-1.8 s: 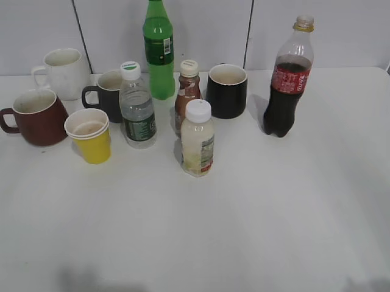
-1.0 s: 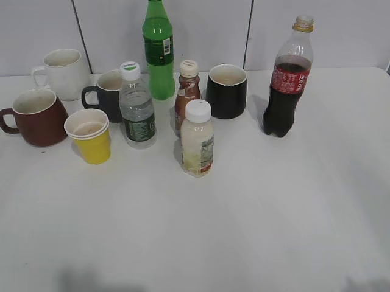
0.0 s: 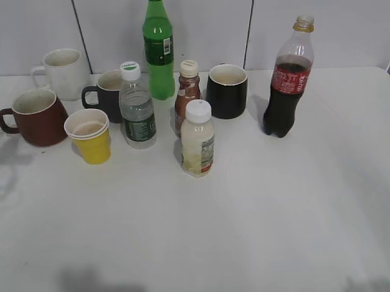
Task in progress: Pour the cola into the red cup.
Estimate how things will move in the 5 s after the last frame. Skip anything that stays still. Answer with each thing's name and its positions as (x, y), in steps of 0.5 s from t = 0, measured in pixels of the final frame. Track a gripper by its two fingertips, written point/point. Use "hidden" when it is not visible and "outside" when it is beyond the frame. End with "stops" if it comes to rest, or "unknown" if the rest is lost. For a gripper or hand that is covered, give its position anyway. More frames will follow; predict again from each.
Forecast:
dark red mug: (38, 118) (38, 118) (38, 118) (36, 114) (31, 106) (26, 98) (15, 71) (14, 52) (43, 57) (78, 75) (117, 95)
cola bottle with red label: (288, 82) (288, 82) (288, 82) (288, 82) (288, 82) (288, 82) (288, 82) (288, 82) (290, 80) (292, 71) (259, 51)
robot's left gripper: outside outside outside outside/(11, 128) (5, 114)/(17, 115) (12, 110)/(15, 110) outside outside (11, 29)/(15, 30) (50, 49)/(53, 51) (90, 72)/(93, 73)
robot's right gripper: outside outside outside outside outside outside outside (297, 103)/(332, 99) (274, 82)/(306, 79) (272, 78)/(294, 73) (238, 58)/(256, 33)

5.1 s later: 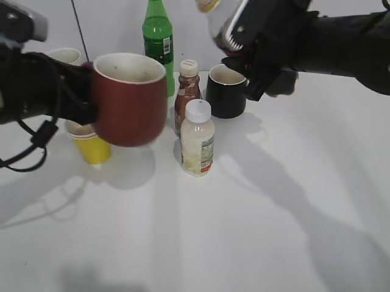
dark red mug: (127, 99) (148, 99) (149, 95) (149, 89) (149, 88) (149, 88) (149, 88) (149, 88) (149, 88) (141, 67) (70, 41)
cola bottle with red label: (249, 46) (227, 35) (225, 29) (224, 25) (224, 22) (224, 20) (224, 20) (224, 20) (224, 20) (229, 13) (260, 10)
robot's left gripper: (100, 77)/(102, 78) (122, 73)/(125, 75) (123, 70)/(126, 71) (123, 65)/(125, 67) (123, 64)/(126, 65) (123, 64)/(126, 65) (123, 64)/(126, 65) (123, 64)/(126, 65) (123, 64)/(126, 65) (122, 44)/(125, 45) (12, 28)/(16, 28)
robot's right gripper: (230, 57)/(245, 29) (218, 47)/(222, 12) (214, 35)/outside (211, 25)/outside (210, 20)/outside (209, 17)/outside (209, 16)/outside (209, 16)/outside (209, 16)/outside (207, 20)/outside (255, 7)/outside

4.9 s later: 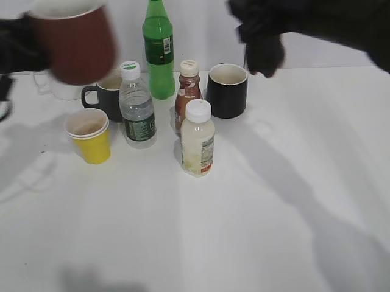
dark red mug: (72, 36) (60, 67) (48, 97) (36, 128) stops
cola bottle with red label: (258, 7) (271, 23) (284, 38) (296, 53) (299, 54) (302, 54) (299, 92) (298, 97) stops
robot's left gripper: (40, 25)/(43, 25) outside (7, 120)/(10, 121) (6, 122)/(12, 122) outside/(8, 126) outside/(5, 136) outside outside outside outside outside
robot's right gripper: (239, 4)/outside (271, 58)/(296, 48) (270, 57)/(295, 47) (270, 56)/(295, 47) (270, 56)/(295, 47) (277, 53)/(303, 46) (278, 89)/(301, 83) (276, 89)/(305, 82) (354, 15)/outside outside outside

